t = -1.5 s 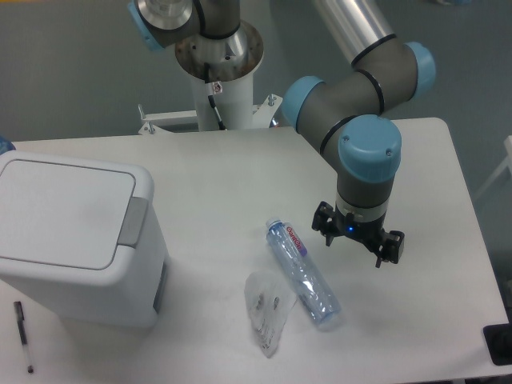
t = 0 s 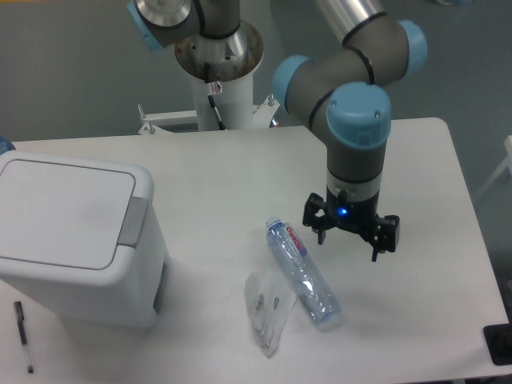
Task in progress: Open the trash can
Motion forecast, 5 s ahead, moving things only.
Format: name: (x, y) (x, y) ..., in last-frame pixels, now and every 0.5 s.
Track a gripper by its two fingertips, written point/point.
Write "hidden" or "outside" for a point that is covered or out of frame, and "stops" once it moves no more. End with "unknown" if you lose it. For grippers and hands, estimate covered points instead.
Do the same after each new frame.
black two-finger gripper: (321, 243)/(374, 260) (270, 241)/(329, 262) (219, 238)/(285, 264) (181, 234)/(248, 262) (154, 229)/(217, 257) (141, 228)/(202, 256) (139, 230)/(200, 257) (138, 232)/(198, 259) (137, 232)/(198, 259) (154, 237)/(217, 262) (218, 255)/(283, 271)

